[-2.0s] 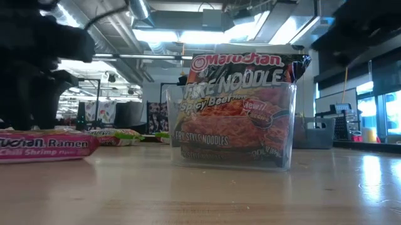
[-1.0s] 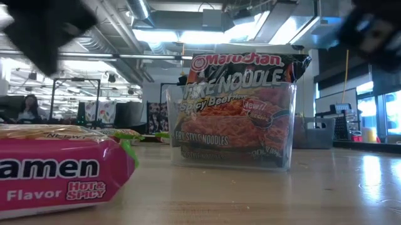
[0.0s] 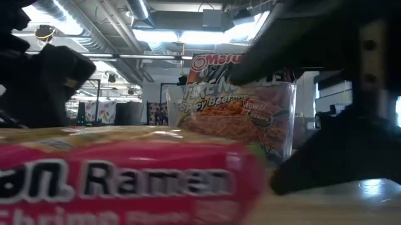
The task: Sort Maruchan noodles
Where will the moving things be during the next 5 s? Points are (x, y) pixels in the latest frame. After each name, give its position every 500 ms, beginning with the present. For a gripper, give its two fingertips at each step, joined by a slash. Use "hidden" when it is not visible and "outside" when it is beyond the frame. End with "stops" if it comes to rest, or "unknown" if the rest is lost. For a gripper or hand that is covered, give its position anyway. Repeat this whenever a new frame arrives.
pink lime chili shrimp ramen packet: (56, 191) (88, 196) (104, 137) (129, 117) (182, 41) (232, 0) (244, 0) (257, 0) (257, 0) (229, 0) (213, 0)
robot's left gripper: (43, 158)/outside (91, 156)/(10, 171) (95, 147)/(12, 157) (99, 125)/(5, 118) outside outside (218, 25)/(224, 2) (216, 25)/(223, 8) (225, 12)/outside (228, 5)/outside (217, 19)/(219, 11)
robot's right gripper: (223, 87)/(268, 185) (153, 108)/(218, 206) (69, 40)/(149, 145) (92, 72)/(146, 135) outside/(170, 8) outside outside outside outside outside outside

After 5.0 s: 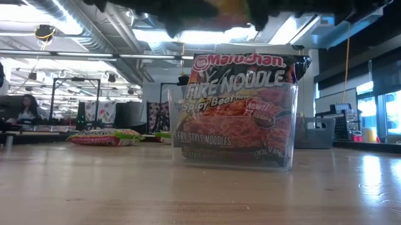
pink lime chili shrimp ramen packet: (213, 0) (195, 34) (214, 36) (232, 38) (252, 53) (280, 94) (288, 115) (284, 128) (286, 129) stops
gray plastic bin: (298, 133) (298, 133) (298, 133) (298, 133) (298, 133) (298, 133) (294, 133) stops
robot's left gripper: (217, 19)/(219, 11) (194, 60)/(193, 56) (194, 59)/(194, 56) (195, 57)/(194, 53) (175, 57)/(174, 53) (175, 58)/(174, 53) (175, 58)/(173, 53) (175, 58)/(173, 53) (175, 58)/(174, 52) (125, 97)/(135, 98) (109, 129)/(122, 128)
robot's right gripper: outside outside/(222, 8) (198, 26)/(199, 42) (201, 30)/(200, 34) (259, 41)/(258, 43) (292, 90)/(292, 90) (284, 111)/(285, 112) (282, 119)/(283, 118) (285, 111)/(287, 109) (273, 69)/(277, 70) (257, 67)/(257, 71)

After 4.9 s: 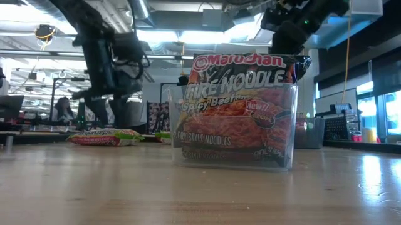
pink lime chili shrimp ramen packet: (105, 137) (82, 139) (65, 140) (64, 141) (63, 141) (63, 141) (63, 141) (53, 142) (45, 142) stops
robot's left gripper: (110, 123)/(122, 122) (114, 134)/(117, 134) (100, 110)/(104, 108) (94, 130)/(105, 127) (82, 110)/(77, 105) (95, 112)/(110, 110) (85, 124)/(101, 122) (75, 135)/(73, 135) (62, 93)/(49, 86) (61, 93)/(54, 86) (55, 126)/(55, 121)
robot's right gripper: (259, 68)/(259, 71) (256, 50)/(251, 56) (237, 29)/(231, 42) (225, 41)/(219, 53) (223, 21)/(216, 38) (219, 16)/(213, 33) (220, 20)/(215, 36) (221, 20)/(215, 37) (216, 9)/(211, 28) outside/(219, 19) outside

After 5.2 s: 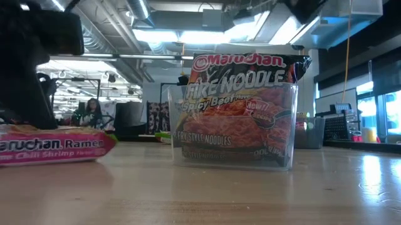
pink lime chili shrimp ramen packet: (40, 145) (0, 154) (0, 154) (0, 154) (6, 168) (49, 180) (88, 184) (106, 180) (150, 168) (195, 156) (204, 141)
robot's left gripper: (49, 137)/(38, 129) (5, 86)/outside outside outside outside (86, 138)/(16, 118) (43, 42)/outside (20, 153)/outside (50, 200)/outside (98, 152)/(18, 145) (104, 141)/(35, 129)
robot's right gripper: outside outside outside outside outside/(195, 92) (282, 41)/(294, 110) (308, 46)/(314, 135) (231, 19)/(269, 149) (174, 102)/(239, 207) (151, 62)/(205, 162) (170, 95)/(200, 154)

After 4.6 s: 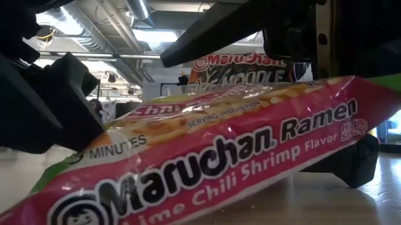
pink lime chili shrimp ramen packet: (204, 153) (204, 137) (204, 116) (188, 25) hidden hidden hidden (183, 2) (181, 12) (180, 22) (179, 32)
robot's left gripper: (106, 147)/(41, 140) (101, 124)/(28, 99) (17, 67)/outside (38, 69)/outside outside (148, 24)/outside (160, 41)/(162, 21) (169, 14)/outside (170, 6)/outside (166, 23)/(166, 14) (170, 60)/(170, 55)
robot's right gripper: (152, 63)/(206, 163) (175, 104)/(196, 148) (176, 81)/(192, 118) outside/(183, 36) outside outside outside/(191, 6) outside outside outside/(214, 8) outside/(187, 1)

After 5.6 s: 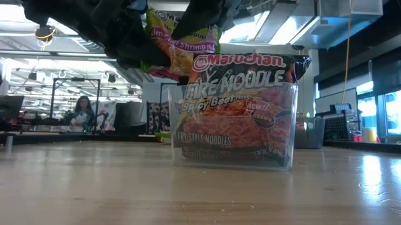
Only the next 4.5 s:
pink lime chili shrimp ramen packet: (181, 45) (182, 36) (233, 12) (287, 33) (302, 65) (296, 94) (290, 122) (295, 129) stops
robot's left gripper: (170, 67)/(171, 63) (169, 62)/(169, 51) (152, 43)/(148, 29) (152, 44)/(148, 31) (152, 45)/(149, 32) (152, 45)/(149, 32) (153, 46)/(150, 33) (155, 46)/(154, 34) (172, 79)/(181, 75) (172, 129)/(181, 127)
robot's right gripper: (173, 32)/(175, 45) (176, 31)/(176, 36) outside/(226, 1) (284, 25)/(283, 28) (290, 77)/(289, 77) (282, 104)/(282, 104) (281, 119)/(282, 120) (287, 100)/(290, 102) (280, 71)/(279, 80) (284, 73)/(280, 82)

